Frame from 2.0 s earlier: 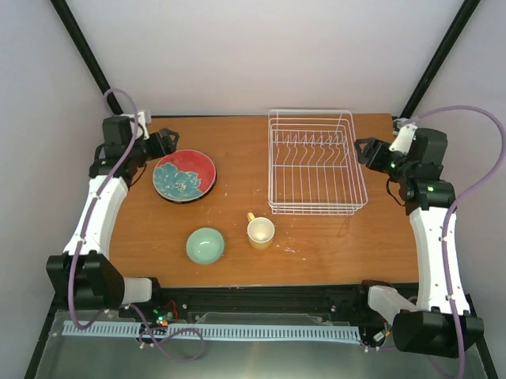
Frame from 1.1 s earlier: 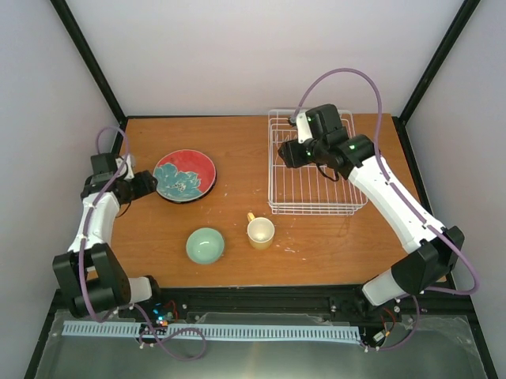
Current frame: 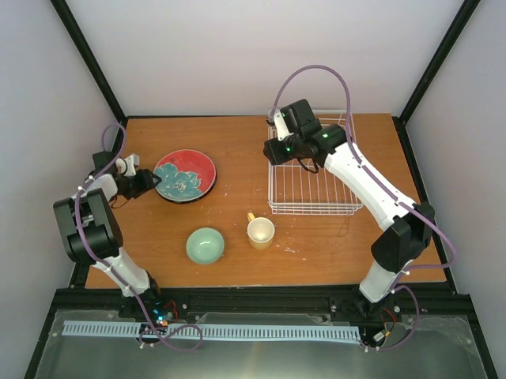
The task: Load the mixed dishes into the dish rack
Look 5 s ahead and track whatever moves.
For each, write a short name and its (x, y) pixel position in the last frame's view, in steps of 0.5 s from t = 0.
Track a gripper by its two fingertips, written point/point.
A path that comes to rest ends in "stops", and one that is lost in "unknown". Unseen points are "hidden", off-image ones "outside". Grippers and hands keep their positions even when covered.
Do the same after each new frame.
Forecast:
robot's left gripper: (150, 186)/(160, 180) (153, 187)/(160, 182) (154, 185)/(159, 182) (150, 178)/(152, 177) (147, 175)/(153, 172) (151, 178)/(156, 175) (159, 180)/(161, 179) (163, 171)/(164, 171) stops
robot's right gripper: (265, 153)/(279, 147) (265, 152)/(279, 146) (264, 153)/(278, 147) (263, 156)/(276, 149) (255, 158)/(268, 151) (250, 160)/(263, 152) (249, 159)/(262, 151) (233, 164)/(245, 151) (202, 202)/(209, 179) (186, 204)/(193, 182) (182, 198)/(191, 177)

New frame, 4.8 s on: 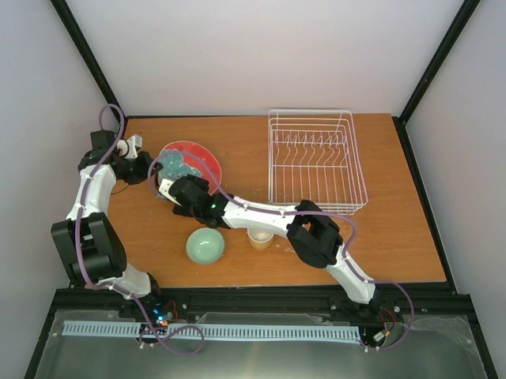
red plate with teal flower: (190, 169) (188, 168) (187, 169) (196, 167) (203, 173) (202, 175) (203, 164) (198, 148) (198, 137) (198, 126) (200, 130)
robot's left gripper: (161, 167)/(162, 166) (162, 170)/(163, 169) (161, 171)/(163, 169) (152, 172)/(168, 162) (166, 172)/(176, 159) (181, 174)/(184, 169) (182, 167)/(183, 166) (174, 144)/(175, 143) (169, 126)/(170, 125) (176, 116)/(177, 115) (178, 118)/(179, 117)
robot's right gripper: (180, 199)/(189, 178) (189, 189)/(196, 175) (193, 187)/(193, 185) (203, 181)/(204, 179) (213, 187)/(214, 185) (211, 190)/(211, 188) (209, 190)/(209, 178) (204, 183)/(212, 158) (223, 148)/(248, 126) (232, 165)/(251, 142) (236, 156)/(257, 132)

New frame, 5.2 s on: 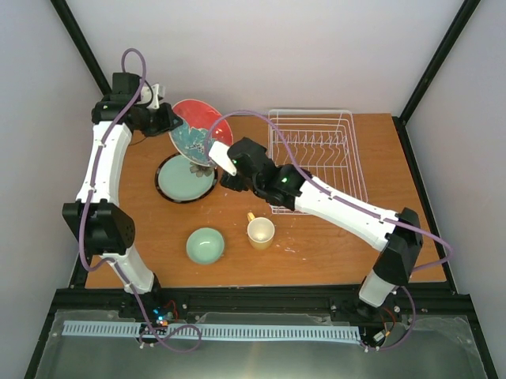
red plate with teal flower: (201, 133) (202, 131) (209, 137) (216, 139) (217, 139) (221, 139) (249, 136) (312, 117) (354, 119) (349, 133) (351, 136)
robot's left gripper: (179, 122)/(180, 122) (180, 122)/(181, 121) (186, 126)/(187, 125) (193, 126)/(193, 125) (194, 124)/(194, 124) (192, 124)/(196, 124) (178, 119)/(195, 118) (164, 124)/(187, 122) (163, 130)/(187, 128) (162, 134)/(186, 132) (162, 136)/(187, 134)
robot's right gripper: (227, 169)/(241, 142) (218, 172)/(233, 144) (259, 133)/(281, 123) (247, 140)/(259, 136) (235, 130)/(237, 130) (236, 133)/(237, 133) (262, 130)/(263, 130) (328, 113)/(330, 113) (368, 113)/(370, 113) (360, 126)/(363, 126) (362, 130)/(365, 130)

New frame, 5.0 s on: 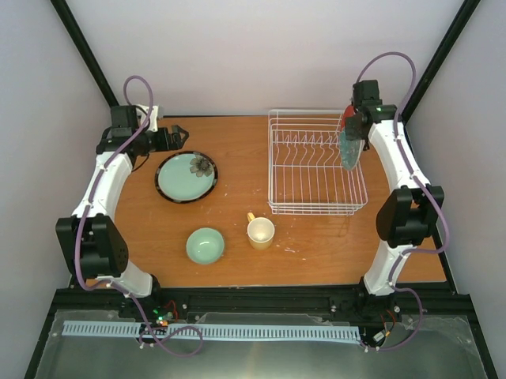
robot's left gripper: (162, 137)/(187, 134) (163, 140)/(187, 137) (162, 141)/(186, 138) (158, 143)/(183, 140) (158, 171)/(180, 164) (153, 176)/(174, 171) (155, 184)/(172, 180) (157, 185)/(171, 181) (151, 181)/(167, 177) (155, 174)/(165, 172) (158, 178)/(167, 176)
robot's right gripper: (361, 131)/(364, 130) (357, 129)/(359, 129) (352, 136)/(357, 136) (351, 135)/(369, 133) (379, 95)/(403, 96) (345, 110)/(366, 108) (337, 111)/(358, 108) (337, 109)/(359, 106) (336, 110)/(357, 107) stops

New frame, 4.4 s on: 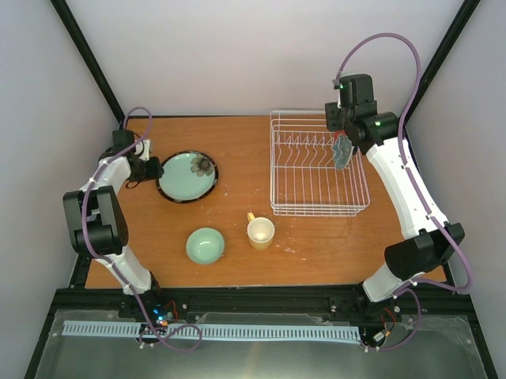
mint green plate with flower: (187, 176) (188, 176) (189, 175) (197, 174) stops
robot's left gripper: (153, 174)/(163, 171) (158, 178)/(167, 176) (160, 180)/(169, 177) (170, 180)/(175, 179) (172, 179)/(174, 179) (170, 173)/(172, 172) (169, 170)/(170, 170) (170, 171)/(171, 170) (171, 173)/(172, 172) stops
robot's right gripper: (333, 110)/(354, 107) (333, 110)/(354, 107) (332, 111)/(353, 107) (331, 111)/(351, 108) (324, 113)/(343, 109) (262, 123)/(277, 117) (223, 150)/(233, 146) (214, 181)/(225, 177) (220, 177)/(233, 172) (219, 185)/(231, 180) (223, 174)/(224, 174)

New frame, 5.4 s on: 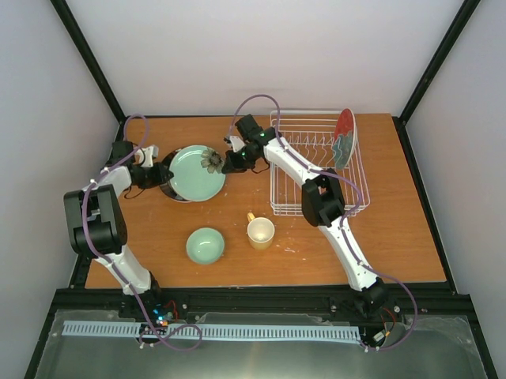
mint green plate with flower: (197, 174) (191, 179) (197, 173) (196, 161) (198, 156) (204, 153) (214, 148) (301, 113) (333, 125) (336, 132) (334, 134)
robot's left gripper: (170, 176)/(173, 175) (171, 177)/(182, 174) (183, 173)/(184, 173) (172, 155)/(172, 155) (176, 151)/(176, 151) (180, 151)/(185, 147) (154, 141)/(174, 135) (129, 136)/(156, 130) (128, 139)/(155, 134) (127, 142)/(155, 137) (125, 145)/(154, 140)
robot's right gripper: (223, 173)/(223, 173) (216, 175)/(216, 175) (228, 176)/(228, 176) (218, 160)/(224, 161) (215, 149)/(215, 150) (219, 154)/(219, 154) (232, 142)/(233, 142) (316, 112)/(317, 112) (346, 121)/(347, 121) (348, 129)/(350, 129) (343, 131)/(345, 131)

